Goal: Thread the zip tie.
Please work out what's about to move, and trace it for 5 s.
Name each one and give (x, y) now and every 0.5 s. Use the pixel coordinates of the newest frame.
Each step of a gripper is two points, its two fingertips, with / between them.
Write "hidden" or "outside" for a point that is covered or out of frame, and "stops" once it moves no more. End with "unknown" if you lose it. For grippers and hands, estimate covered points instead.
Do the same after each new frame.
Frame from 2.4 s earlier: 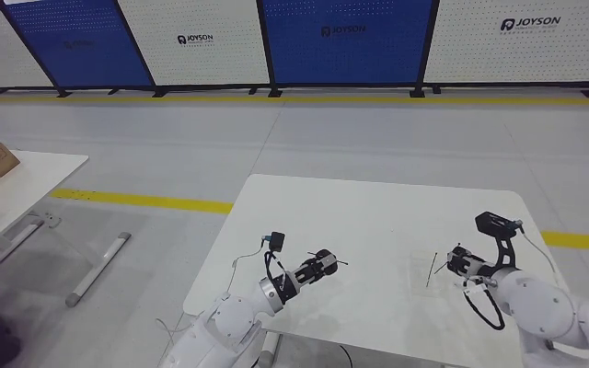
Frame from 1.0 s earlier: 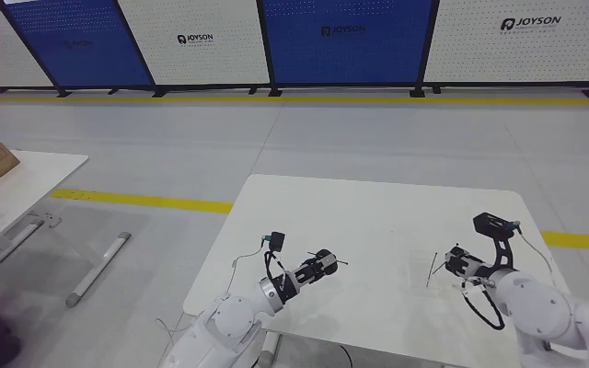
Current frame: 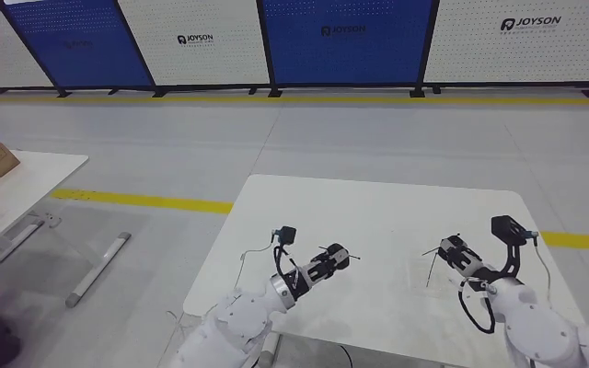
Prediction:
black zip tie: (340, 252) (348, 247) (348, 247) (345, 236) stops
black zip tie: (441, 245) (438, 240) (428, 235) (428, 235) (406, 234) (398, 234) (392, 234) (387, 234) stops
robot's left gripper: (348, 249)/(348, 249) (357, 243)/(357, 243) (357, 243)/(357, 243) (353, 232)/(354, 232) stops
robot's right gripper: (440, 241)/(440, 241) (438, 236)/(438, 236) (427, 230)/(427, 230) (427, 230)/(427, 230) (402, 229)/(402, 229) (394, 231)/(394, 231) (390, 230)/(391, 231) (385, 228)/(386, 228) stops

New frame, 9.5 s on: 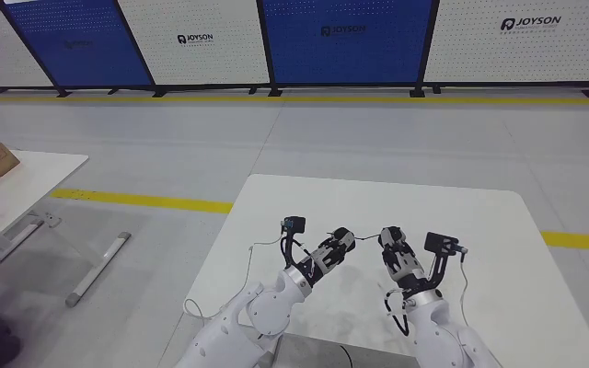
robot's right gripper: (382, 229)/(382, 229) (383, 228)/(383, 229) (384, 229)/(384, 229) (384, 230)/(384, 230) (379, 231)/(380, 231) (373, 229)/(374, 230) (377, 231)/(377, 231) (381, 230)/(381, 231) (379, 233)/(379, 233) (376, 231)/(387, 235) (371, 236)/(378, 238)

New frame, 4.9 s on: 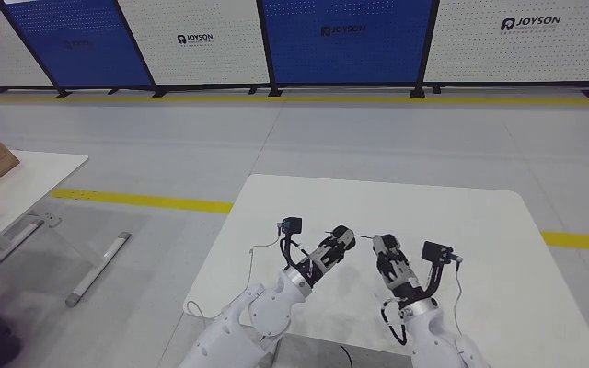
black zip tie: (344, 234) (346, 235) (352, 236) (349, 237) (349, 238) (352, 239) (353, 239) stops
black zip tie: (375, 238) (375, 237) (374, 237) (375, 238) (375, 239) (380, 239) (384, 239) (385, 240) stops
robot's left gripper: (353, 230)/(353, 230) (355, 230)/(355, 230) (360, 234)/(361, 234) (354, 235)/(373, 236) (363, 233)/(364, 233) (369, 236)/(369, 236) (370, 237)/(370, 237) (368, 236)/(369, 236) (370, 237)/(370, 237) (372, 241)/(372, 241) (356, 237)/(376, 241)
robot's right gripper: (373, 236)/(378, 237) (377, 236)/(377, 236) (376, 237)/(376, 237) (378, 237)/(378, 237) (377, 237)/(377, 237) (379, 236)/(380, 236) (376, 239)/(376, 239) (378, 237)/(383, 238) (383, 238)/(384, 239) stops

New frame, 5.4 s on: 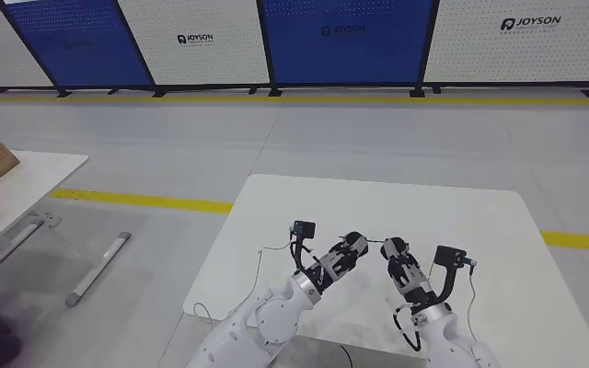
black zip tie: (357, 239) (356, 237) (353, 234) (350, 231) (352, 232) (358, 235) (362, 238) (364, 240) (367, 241) stops
black zip tie: (388, 242) (387, 240) (382, 236) (377, 232) (380, 233) (387, 237) (390, 241) (392, 243) (389, 242) stops
robot's left gripper: (366, 236)/(367, 236) (365, 235)/(365, 235) (359, 229)/(359, 229) (357, 227)/(357, 227) (362, 229)/(362, 229) (367, 232)/(367, 232) (371, 237)/(371, 237) (372, 238)/(372, 238) (375, 239)/(376, 239) stops
robot's right gripper: (384, 239)/(385, 239) (379, 239)/(389, 240) (377, 246)/(408, 252) (378, 242)/(422, 244) (370, 245)/(416, 243) (370, 241)/(393, 239) (370, 243)/(388, 240) (371, 243)/(387, 241) (377, 240)/(386, 239) (381, 241)/(382, 241) (378, 245)/(378, 245)

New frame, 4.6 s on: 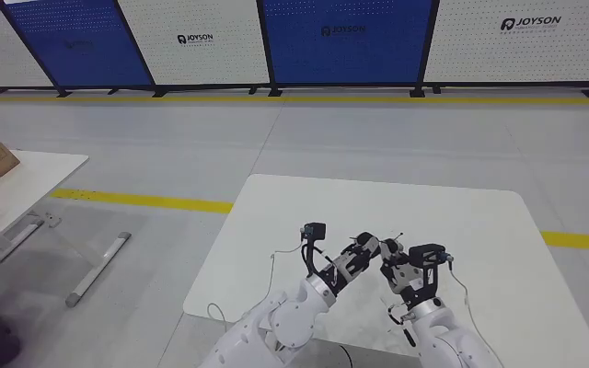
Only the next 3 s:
black zip tie: (368, 240) (369, 240) (367, 241) (363, 236) (359, 232) (351, 228) (336, 222)
black zip tie: (386, 242) (387, 242) (375, 242) (370, 237) (365, 232) (357, 229) (340, 222)
robot's left gripper: (378, 237)/(378, 237) (380, 237)/(380, 237) (379, 237)/(379, 237) (379, 237)/(379, 237) (375, 232)/(376, 232) (354, 222)/(355, 222) (351, 219)/(351, 219)
robot's right gripper: (380, 242)/(381, 241) (378, 245)/(378, 245) (378, 247)/(378, 247) (377, 245)/(378, 245) (379, 241)/(408, 237) (434, 241)/(461, 250) (433, 241)/(459, 250)

